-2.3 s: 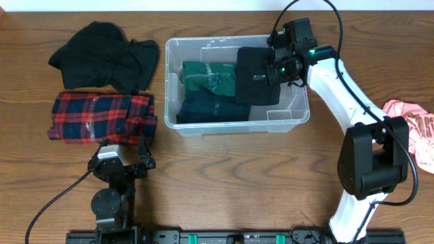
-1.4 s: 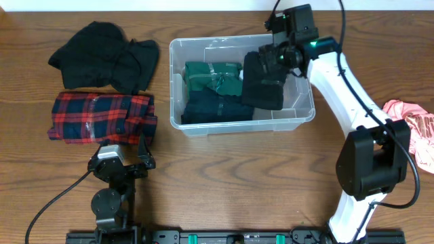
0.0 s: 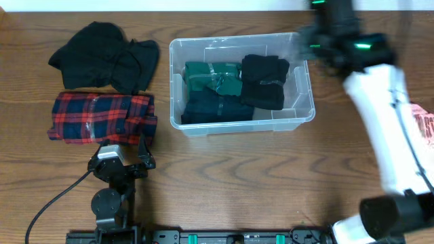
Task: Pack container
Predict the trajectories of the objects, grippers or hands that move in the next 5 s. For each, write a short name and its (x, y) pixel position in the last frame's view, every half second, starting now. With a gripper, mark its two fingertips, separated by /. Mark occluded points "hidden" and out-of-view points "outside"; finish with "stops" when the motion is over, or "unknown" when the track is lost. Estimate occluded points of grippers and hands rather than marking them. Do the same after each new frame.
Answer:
pink printed shirt: (415, 134) (414, 134) (413, 133) (398, 124) (364, 105) (348, 96) (348, 94) (348, 94) (344, 95) (336, 94) (336, 94)
robot's right gripper: (320, 39)/(330, 39) (433, 90)/outside outside (409, 118)/(420, 140) (359, 93)/(375, 113) (352, 85)/(370, 108) (378, 76)/(378, 76) (384, 91)/(384, 91) (368, 112)/(368, 112) (335, 111)/(335, 111) (364, 67)/(366, 68)

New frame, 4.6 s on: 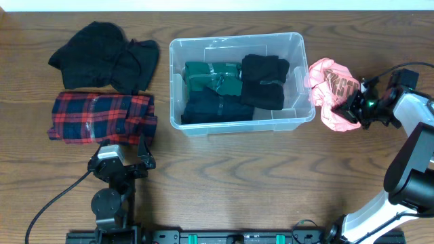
pink printed shirt: (334, 94) (337, 94) (337, 94) (336, 94) (336, 94) (335, 94) (336, 94) (304, 94) (272, 95) (248, 97) (259, 106)
robot's right gripper: (331, 109)/(331, 109) (370, 66)/(375, 68) (359, 80)/(391, 85) (342, 98)/(366, 100) (344, 101)/(360, 102) (342, 102)/(357, 103) (349, 99)/(350, 99) (339, 41)/(340, 41) (260, 84)/(261, 84) (267, 95)/(267, 94) (273, 108)/(273, 108)

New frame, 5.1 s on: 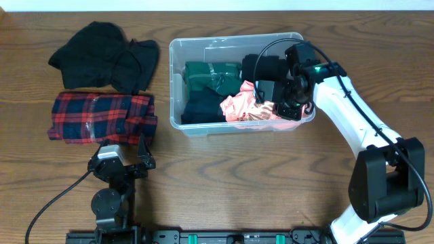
robot's right gripper: (274, 112)/(275, 105) (272, 89)/(290, 59) (260, 77)/(260, 77) (256, 99)/(256, 99) (254, 101)/(254, 101) (253, 68)/(253, 68) (232, 93)/(232, 92) (231, 96)/(233, 95) (270, 83)/(273, 82) (270, 108)/(273, 107) (262, 94)/(270, 92)

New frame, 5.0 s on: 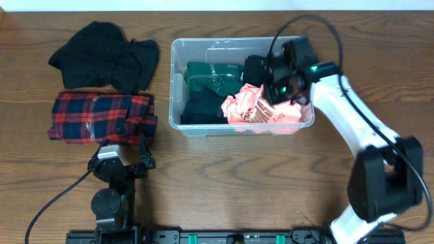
robot's left gripper: (105, 141)/(141, 135) (105, 141)/(141, 135) (105, 141)/(141, 135) (105, 141)/(141, 135) (102, 127)/(142, 127) (61, 94)/(118, 99) (45, 60)/(102, 59) (60, 50)/(91, 27) (66, 68)/(91, 44) (68, 66)/(95, 46) (91, 78)/(115, 59)
robot's right gripper: (262, 94)/(270, 92) (332, 57)/(373, 56) (350, 62)/(392, 64) stops

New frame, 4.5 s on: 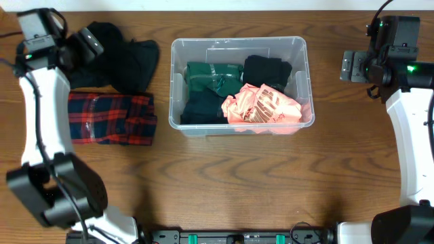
large loose black garment: (105, 59) (105, 59) (105, 59) (105, 59) (105, 59) (105, 59) (96, 60) (107, 50) (144, 33) (200, 60) (207, 68)
robot's left gripper: (68, 66)/(95, 46) (91, 78)/(115, 59) (97, 82)/(116, 59) (97, 82)/(112, 57) (100, 86)/(112, 61) (103, 82)/(110, 65) (96, 72)/(97, 70) (78, 41)/(80, 38) (133, 30)/(136, 28) (184, 62)/(187, 61) (206, 77)/(209, 77)

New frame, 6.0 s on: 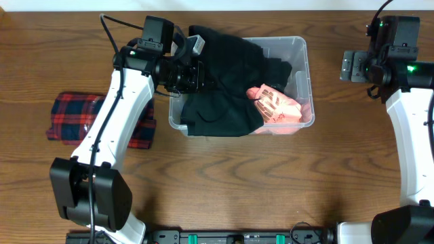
large loose black garment: (222, 83) (221, 83) (219, 82) (220, 78) (223, 71) (230, 63) (232, 52) (236, 43) (246, 43) (255, 43) (261, 43)
robot's left gripper: (208, 84)/(211, 84) (202, 83)/(205, 83) (202, 84)/(205, 84) (201, 84)/(205, 84) (202, 77)/(206, 78) (220, 71)/(223, 75) (234, 52)/(237, 56) (207, 37)/(211, 34) (240, 45)/(244, 41) (249, 46)/(253, 42) (256, 46)/(260, 42)

